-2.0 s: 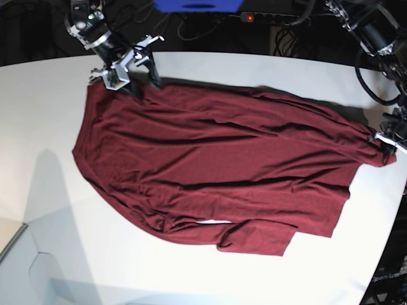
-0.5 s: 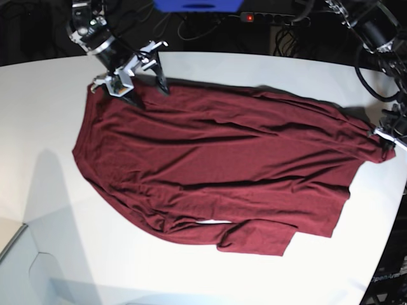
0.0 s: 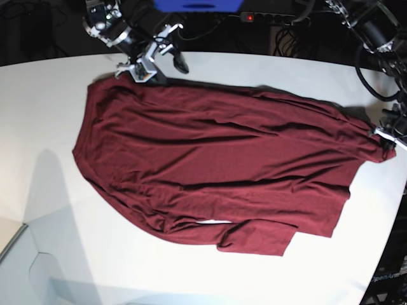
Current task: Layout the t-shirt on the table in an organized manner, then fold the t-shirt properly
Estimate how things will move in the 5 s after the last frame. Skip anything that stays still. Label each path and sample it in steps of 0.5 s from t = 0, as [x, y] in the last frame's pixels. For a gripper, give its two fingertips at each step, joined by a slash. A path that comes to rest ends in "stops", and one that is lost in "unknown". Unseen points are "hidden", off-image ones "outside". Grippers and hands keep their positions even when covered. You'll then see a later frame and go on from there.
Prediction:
robot's right gripper: [187, 73]/[171, 84] [171, 89]/[155, 100] [163, 105]/[146, 115] [132, 122]/[113, 128] [182, 105]/[163, 117] [205, 112]/[188, 124] [203, 108]/[188, 119] [197, 109]/[193, 112] [194, 107]/[192, 109] [201, 105]/[185, 117] [200, 109]/[185, 120]

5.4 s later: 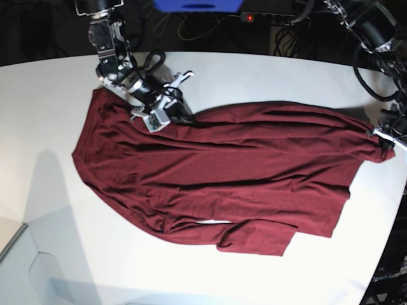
dark red long-sleeve t-shirt: [218, 168] [216, 168] [214, 166] [215, 169] [215, 173] [216, 176] [217, 179] stops
robot's left gripper: [385, 148]/[382, 149] [385, 149]/[383, 149] [386, 149]/[384, 149] [389, 143]/[386, 144] [384, 174]/[382, 175] [367, 181]/[365, 181] [368, 172]/[366, 173] [363, 177]/[361, 178] [365, 174]/[354, 178] [378, 170]/[363, 174] [367, 160]/[353, 164]
robot's right gripper: [189, 117]/[189, 118] [178, 111]/[178, 112] [171, 100]/[170, 100] [173, 105]/[172, 106] [171, 126]/[170, 127] [163, 140]/[162, 141] [161, 150]/[160, 151] [160, 161]/[159, 161] [162, 152]/[154, 158] [127, 152]/[109, 161] [126, 113]/[106, 122]

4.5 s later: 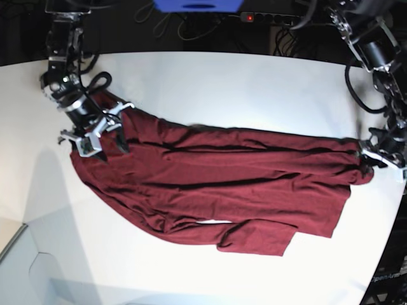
robot's left gripper: [378, 170]/[363, 174] [367, 160]/[353, 164] [367, 160]/[353, 165] [368, 160]/[354, 165] [369, 160]/[355, 165] [369, 160]/[356, 165] [376, 160]/[352, 168] [361, 157]/[340, 165] [347, 165]/[345, 166] [359, 152]/[358, 153] [360, 153]/[359, 154]
robot's right gripper: [127, 152]/[109, 161] [126, 113]/[106, 122] [120, 104]/[100, 114] [113, 103]/[110, 105] [95, 113]/[94, 114] [96, 123]/[84, 129] [93, 124]/[76, 131] [94, 129]/[77, 135] [81, 132]/[64, 137] [95, 134]/[77, 140] [96, 129]/[78, 135]

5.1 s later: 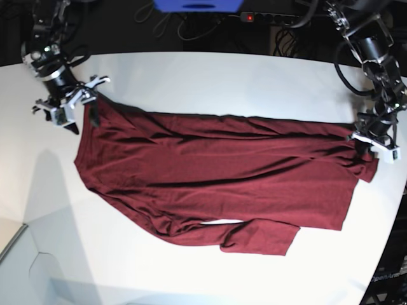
robot's right gripper: [101, 126]/[82, 133] [118, 101]/[100, 109] [111, 104]/[106, 106] [83, 125]/[82, 125] [89, 128]/[87, 128] [110, 107]/[89, 118] [114, 99]/[105, 104] [100, 116]/[100, 116] [103, 147]/[102, 147] [108, 135]/[94, 146] [81, 159]/[60, 165]

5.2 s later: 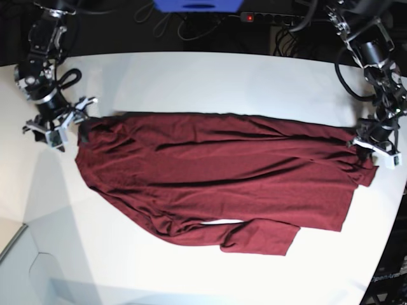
dark red long-sleeve t-shirt: [222, 175] [223, 175] [223, 174] [220, 170] [221, 168] [221, 160] [221, 151] [224, 139] [225, 136] stops
robot's left gripper: [362, 159]/[360, 160] [362, 160]/[360, 160] [366, 158]/[364, 159] [364, 159]/[363, 159] [366, 155]/[365, 155] [365, 146]/[364, 147] [369, 137]/[367, 137] [382, 120]/[380, 120] [379, 116]/[376, 117] [387, 121]/[368, 123] [403, 158]/[384, 163]
robot's right gripper: [86, 147]/[65, 154] [111, 142]/[90, 152] [115, 129]/[96, 137] [109, 103]/[88, 111] [104, 127]/[82, 137] [114, 127]/[94, 134] [102, 102]/[82, 108] [100, 94]/[80, 101] [98, 101]/[76, 109] [96, 131]/[73, 139] [129, 157]/[107, 166]

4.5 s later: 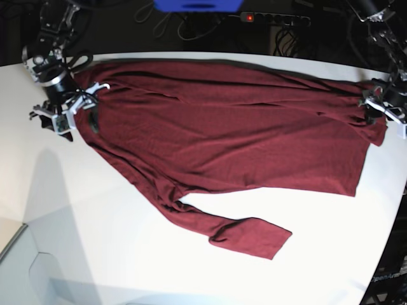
robot's left gripper: [387, 121]/[368, 123] [403, 158]/[384, 163] [384, 188]/[369, 195] [372, 193]/[357, 200] [367, 199]/[352, 206] [353, 189]/[339, 196] [359, 192]/[344, 199] [365, 193]/[350, 200] [364, 185]/[350, 193] [359, 186]/[359, 186] [370, 197]/[369, 197]
robot's right gripper: [96, 131]/[73, 139] [129, 157]/[107, 166] [136, 190]/[116, 196] [143, 193]/[125, 197] [151, 185]/[134, 191] [145, 184]/[143, 185] [143, 184]/[142, 184] [143, 184]/[141, 184] [142, 182]/[141, 182] [142, 183]/[141, 183] [134, 182]/[133, 183]

